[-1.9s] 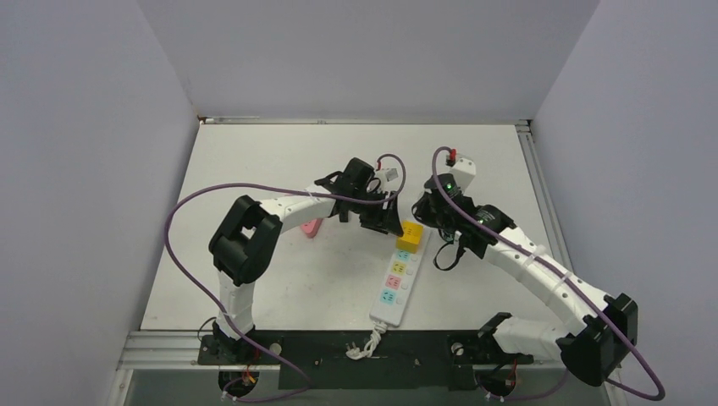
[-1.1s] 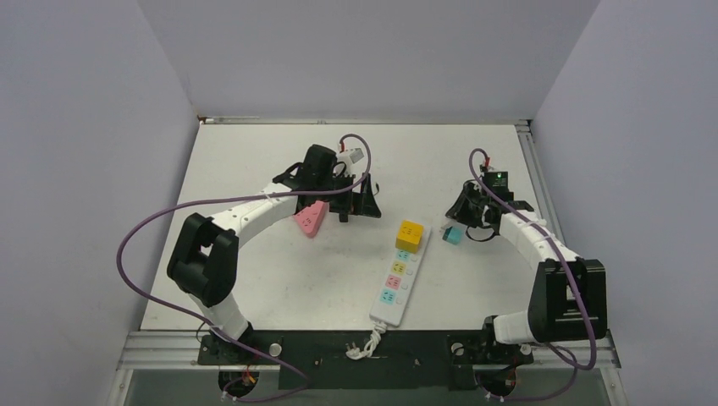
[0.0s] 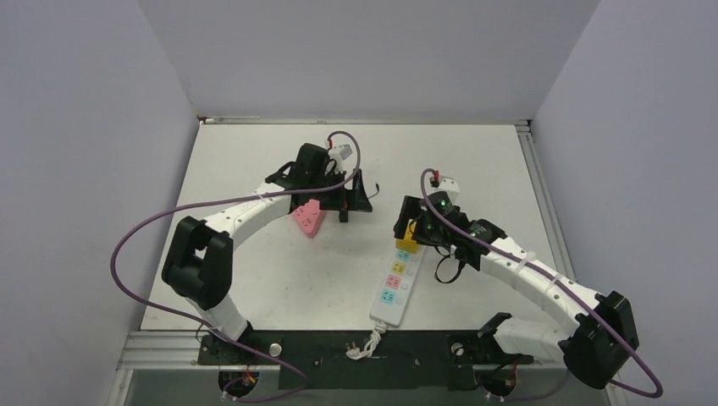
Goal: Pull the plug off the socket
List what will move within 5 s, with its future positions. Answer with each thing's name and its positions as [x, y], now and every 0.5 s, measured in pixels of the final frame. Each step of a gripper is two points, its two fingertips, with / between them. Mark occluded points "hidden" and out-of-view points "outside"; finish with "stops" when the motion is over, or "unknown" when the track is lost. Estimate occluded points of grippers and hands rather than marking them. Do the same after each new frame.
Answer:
white power strip: [402, 274] [402, 274] [402, 274] [402, 274] [400, 272] [394, 261] stops
yellow cube plug: [409, 237] [409, 237] [409, 237] [409, 237] [408, 235] [406, 226] stops
robot's left gripper: [349, 208]/[372, 208] [344, 200]/[367, 201] [343, 200]/[366, 201] [343, 201]/[366, 202] [346, 206]/[368, 207] [372, 233]/[391, 233] [378, 250]/[395, 250] [389, 253]/[394, 253] stops

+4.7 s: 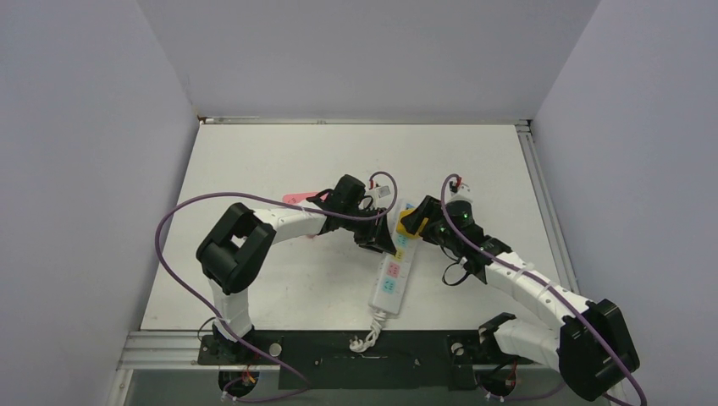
white power strip: [397, 258] [395, 259] [395, 259] [395, 258] [395, 258] [394, 257] [394, 257] [390, 256] [386, 252] [377, 229] [378, 215]
yellow cube plug: [411, 223] [409, 223] [408, 224] [408, 224] [409, 224] [409, 224] [409, 223] [405, 221] [405, 220] [435, 225] [431, 237]
robot's left gripper: [391, 252]/[396, 252] [389, 254]/[394, 254] [388, 254]/[393, 254] [389, 253]/[393, 253] [388, 252]/[393, 253] [389, 253]/[394, 253] [388, 251]/[393, 251] [383, 249]/[388, 249] [380, 246]/[386, 246] [374, 220]/[379, 219] [375, 205]/[380, 206]
robot's right gripper: [402, 220]/[418, 226] [397, 220]/[415, 225] [396, 220]/[415, 225] [400, 220]/[416, 226] [401, 221]/[417, 227] [400, 221]/[419, 227] [400, 219]/[416, 225] [397, 216]/[412, 223] [395, 215]/[412, 221] [428, 218]/[444, 226] [422, 231]/[439, 238]

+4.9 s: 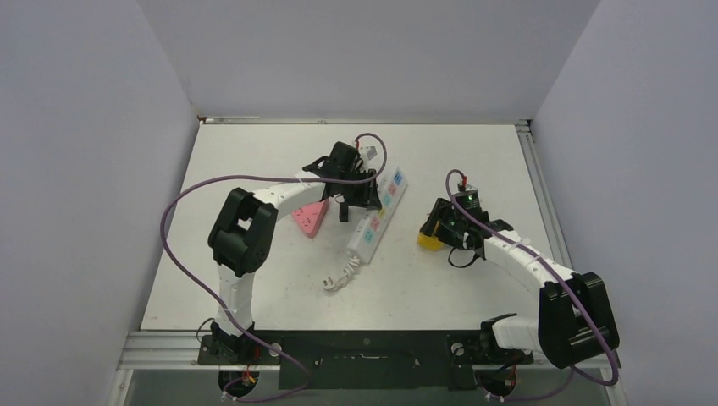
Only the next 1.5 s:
yellow cube plug: [432, 237] [431, 232] [431, 227] [431, 222]
robot's left gripper: [375, 205]/[380, 206] [362, 204]/[384, 208] [328, 159]/[355, 162] [256, 177]/[288, 174]
robot's right gripper: [423, 230]/[439, 237] [418, 227]/[443, 238] [431, 207]/[459, 215] [463, 179]/[496, 184]

